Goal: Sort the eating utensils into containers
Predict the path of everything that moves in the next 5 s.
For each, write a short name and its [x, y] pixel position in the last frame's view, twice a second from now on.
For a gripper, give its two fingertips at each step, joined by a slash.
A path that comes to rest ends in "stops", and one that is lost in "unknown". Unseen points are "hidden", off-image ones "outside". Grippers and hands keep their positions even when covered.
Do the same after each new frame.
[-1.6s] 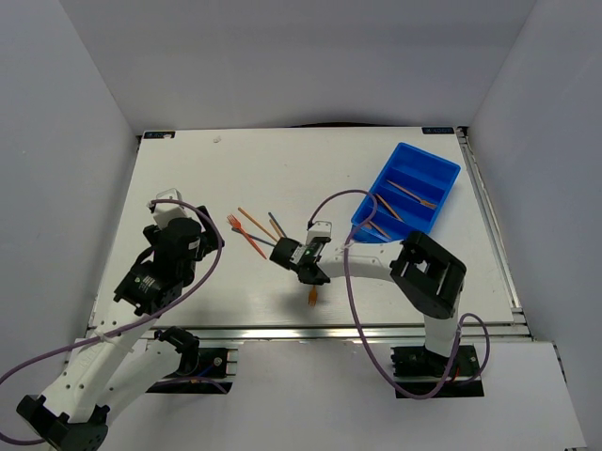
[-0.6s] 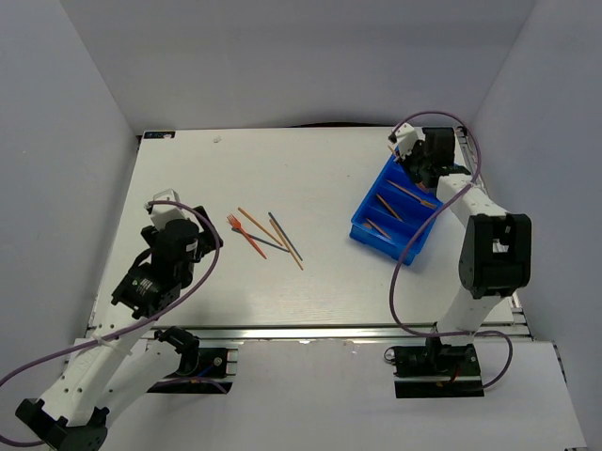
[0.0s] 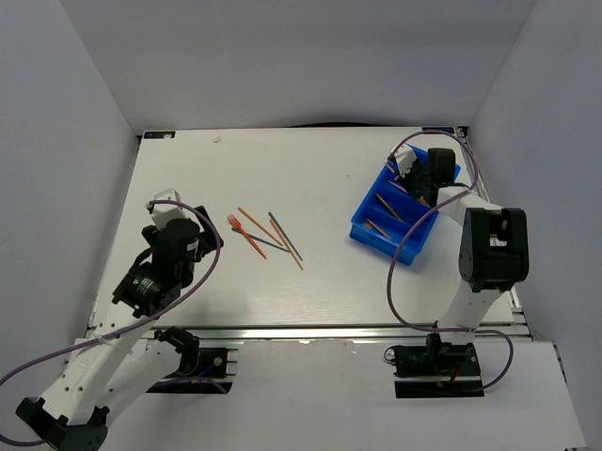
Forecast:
orange plastic fork: [408, 186] [406, 195] [404, 201] stops
dark blue chopstick: [261, 241] [261, 241] [261, 241] [261, 241] [261, 241] [259, 243] [256, 248] stops
blue divided cutlery tray: [405, 202] [398, 210] [394, 214] stops
robot's left gripper: [179, 239]/[212, 227] [185, 239]/[217, 227] [231, 226]/[249, 218] [241, 231]/[248, 228] [241, 236]/[246, 233] [243, 234]/[245, 233] [242, 239]/[244, 238] [240, 241]/[245, 238] [241, 241]/[244, 239] stops
robot's right gripper: [405, 184]/[407, 182] [408, 147]/[437, 133] [358, 203]/[383, 198] [364, 227]/[388, 222] [364, 233]/[388, 228] [364, 233]/[388, 228] [364, 234]/[388, 229] stops

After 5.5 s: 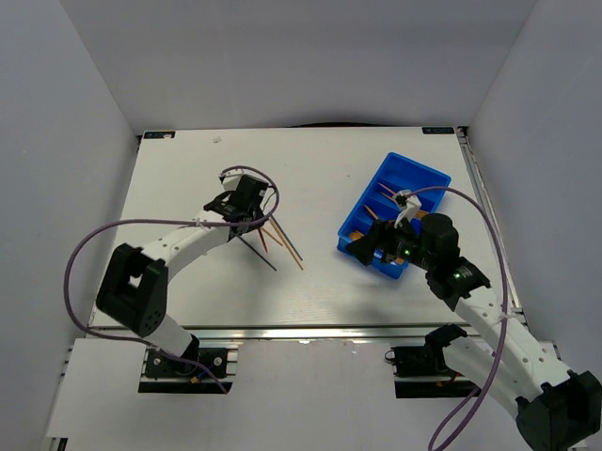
red-orange plastic fork: [259, 225] [282, 217] [289, 216] [344, 187] [392, 168] [395, 183] [398, 198] [400, 206] stops
robot's left gripper: [255, 221]/[256, 220] [286, 217]/[287, 216] [291, 221]/[292, 221] [247, 210]/[277, 199] [198, 238]/[231, 230] [198, 238]/[232, 231] [199, 238]/[232, 231] [184, 240]/[217, 229] [167, 242]/[200, 226] [173, 242]/[207, 228] [175, 241]/[208, 228]
robot's right gripper: [345, 246]/[365, 239] [302, 251]/[319, 247] [284, 239]/[295, 237] [317, 206]/[318, 205] [404, 178]/[405, 178] [403, 187]/[403, 187] [398, 205]/[414, 184] [336, 166]/[359, 143] [276, 206]/[286, 200] [272, 209]/[280, 206] [275, 218]/[279, 215]

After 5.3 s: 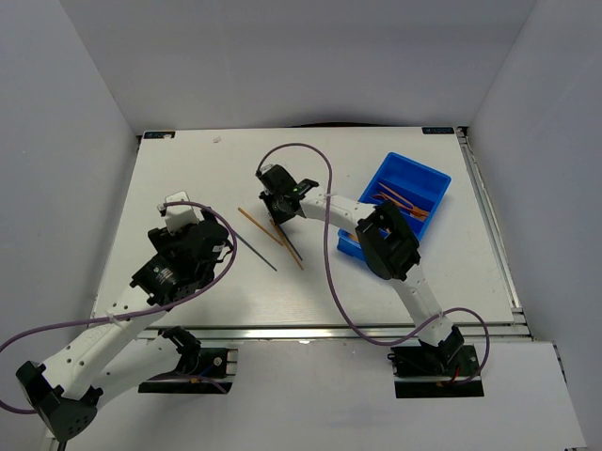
dark blue chopstick: [285, 236] [289, 225] [302, 196] [346, 191] [389, 186] [408, 186] stops
orange chopstick: [286, 244] [286, 244] [286, 244] [286, 244] [286, 244] [286, 244] [286, 244] [286, 244] [289, 244] [326, 198] [386, 164]
robot's right gripper: [276, 220]/[279, 218] [279, 220]/[279, 220] [293, 169]/[293, 169] [386, 157]/[386, 157] [397, 161]/[400, 157] [367, 146]/[390, 126] [271, 215]/[288, 204] [272, 224]/[281, 218] [276, 223]/[276, 223] [284, 197]/[284, 197] [390, 145]/[390, 145]

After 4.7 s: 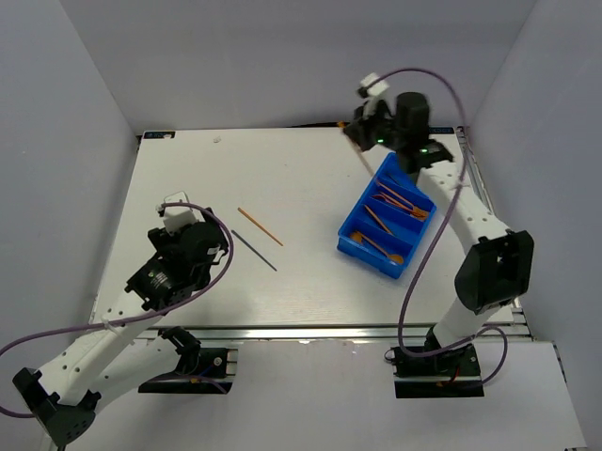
orange chopstick: [358, 153] [413, 175] [406, 181] stops
orange chopstick: [261, 226] [261, 226] [261, 226] [261, 226] [261, 226] [261, 226] [301, 207] [368, 174] [396, 168] [402, 172] [407, 176]
robot's right gripper: [343, 131]/[343, 131] [394, 157]/[394, 157] [390, 170]/[407, 149] [293, 171]/[317, 153] [237, 222]/[249, 210] [246, 220]/[250, 215] [253, 227]/[253, 227] [356, 135]/[356, 135] [390, 145]/[390, 145] [398, 166]/[398, 166] [390, 149]/[415, 134]

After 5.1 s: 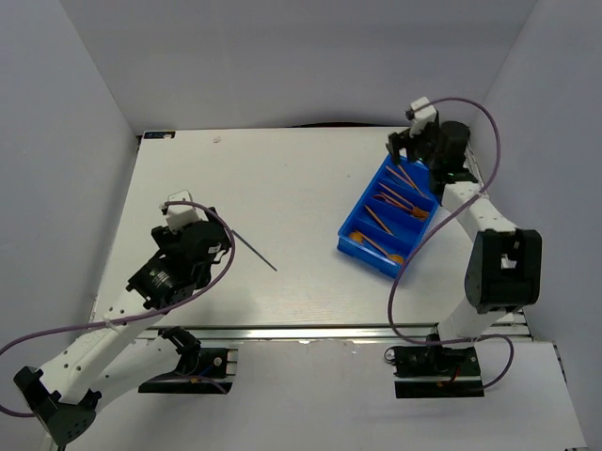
dark blue chopstick: [254, 250] [254, 250] [254, 250] [260, 245] [314, 207] [396, 160] [406, 173] [409, 178] stops
robot's left gripper: [182, 239]/[216, 227] [169, 243]/[202, 228] [166, 245]/[199, 228] [166, 244]/[199, 228] [165, 244]/[198, 228] [172, 243]/[205, 228] [179, 242]/[212, 229] [179, 241]/[213, 229] [180, 241]/[213, 229] [167, 208]/[199, 191] [137, 223]/[169, 201]
robot's right gripper: [386, 144]/[412, 130] [253, 199]/[273, 185] [231, 238]/[243, 228] [238, 232]/[238, 232] [286, 143]/[286, 143] [382, 151]/[382, 151] [387, 153]/[387, 153] [398, 139]/[398, 139] [393, 153]/[415, 137] [408, 165]/[443, 162] [412, 215]/[445, 213]

